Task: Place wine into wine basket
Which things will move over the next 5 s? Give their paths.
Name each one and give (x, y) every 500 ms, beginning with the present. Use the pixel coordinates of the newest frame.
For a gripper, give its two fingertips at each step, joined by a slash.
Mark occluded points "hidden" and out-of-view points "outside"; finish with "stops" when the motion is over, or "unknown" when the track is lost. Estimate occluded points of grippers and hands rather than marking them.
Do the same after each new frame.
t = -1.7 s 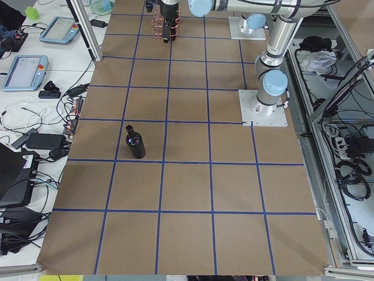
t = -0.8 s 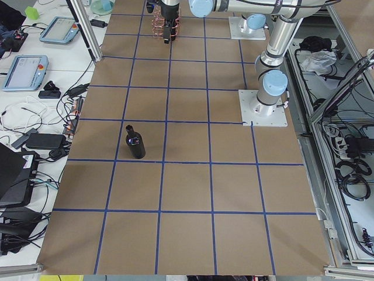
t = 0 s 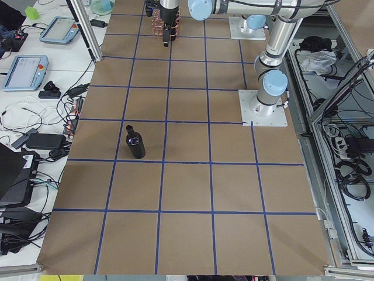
dark wine bottle: (135, 143) (135, 143) (135, 143) (135, 143) (135, 143) (135, 143) (135, 143) (135, 142) (134, 129) (133, 117) (140, 103)
robot's left gripper: (166, 46)/(168, 34) (159, 59)/(162, 46) (151, 86)/(154, 71) (143, 115)/(145, 98) (138, 131)/(139, 114) (132, 138)/(134, 121) (130, 138)/(131, 123) (131, 138)/(132, 127) (132, 137)/(133, 131) (129, 118)/(129, 113) (136, 84)/(136, 79)

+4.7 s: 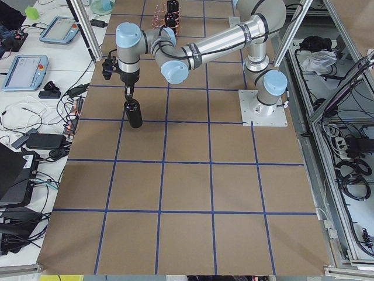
dark wine bottle: (133, 111) (146, 97) (160, 83) (174, 69) (178, 69) (181, 70) (184, 70) stops
robot's left gripper: (130, 102)/(131, 96) (144, 73)/(144, 68) (161, 60)/(161, 55) (174, 57)/(174, 53) (177, 58)/(177, 54) (180, 60)/(180, 56) (182, 61)/(182, 55) (179, 55)/(178, 43) (171, 59)/(169, 46) (170, 73)/(166, 59) (172, 77)/(167, 63)

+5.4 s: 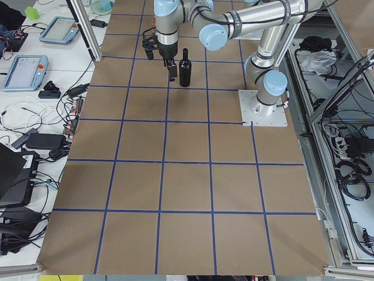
robot's left gripper: (172, 81)/(167, 67) (174, 86)/(168, 73) (175, 87)/(168, 74) stops
robot's right gripper: (182, 20)/(185, 12) (184, 36)/(189, 29) (187, 51)/(192, 43) (186, 56)/(191, 48) (185, 58)/(190, 49) (184, 57)/(188, 50) (182, 58)/(186, 50) (183, 59)/(187, 52) stops

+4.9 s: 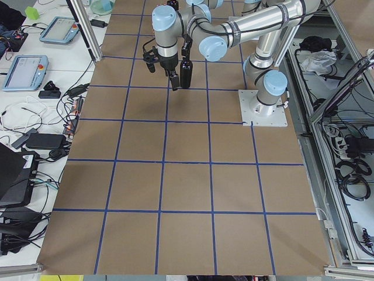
dark wine bottle: (186, 71) (185, 51) (183, 30) hidden hidden hidden hidden hidden hidden hidden hidden
robot's left gripper: (175, 90)/(168, 77) (175, 90)/(168, 77) (175, 90)/(168, 76) (173, 84)/(168, 70) (168, 64)/(167, 51) (169, 52)/(169, 39) (171, 53)/(171, 39) (177, 51)/(176, 38) stops
robot's right gripper: (185, 59)/(187, 55) (184, 43)/(186, 40) (182, 9)/(184, 7) outside outside outside outside outside outside outside outside

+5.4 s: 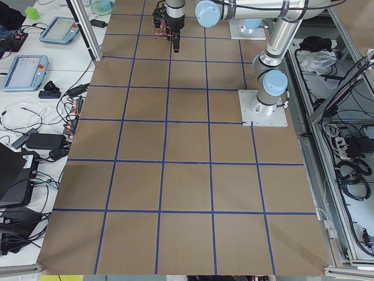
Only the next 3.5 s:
robot's right gripper: outside outside outside (170, 1)/outside (170, 1)/outside outside outside outside

